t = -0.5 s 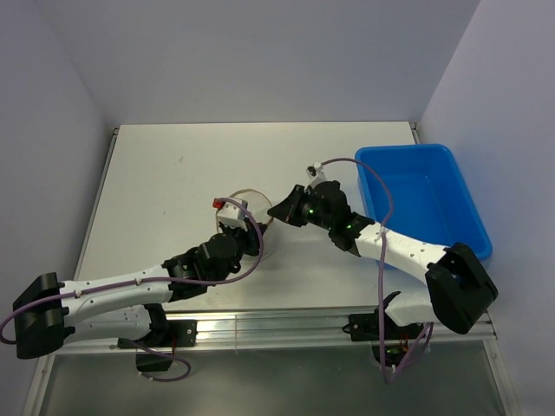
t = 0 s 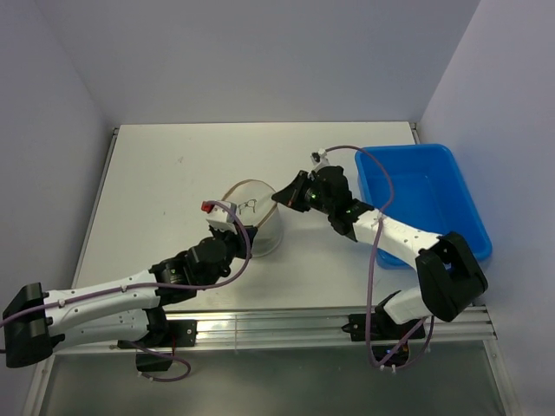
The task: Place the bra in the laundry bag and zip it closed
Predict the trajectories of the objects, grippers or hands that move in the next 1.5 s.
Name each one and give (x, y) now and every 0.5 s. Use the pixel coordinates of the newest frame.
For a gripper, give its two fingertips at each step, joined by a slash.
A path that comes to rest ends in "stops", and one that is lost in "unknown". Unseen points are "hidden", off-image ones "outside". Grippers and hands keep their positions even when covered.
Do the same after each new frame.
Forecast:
robot's left gripper: (255, 227)/(255, 227) (243, 230)/(243, 230) (227, 212)/(251, 215) (197, 206)/(228, 206)
robot's right gripper: (275, 196)/(275, 196) (269, 198)/(269, 198) (279, 197)/(280, 197) (294, 182)/(317, 184)

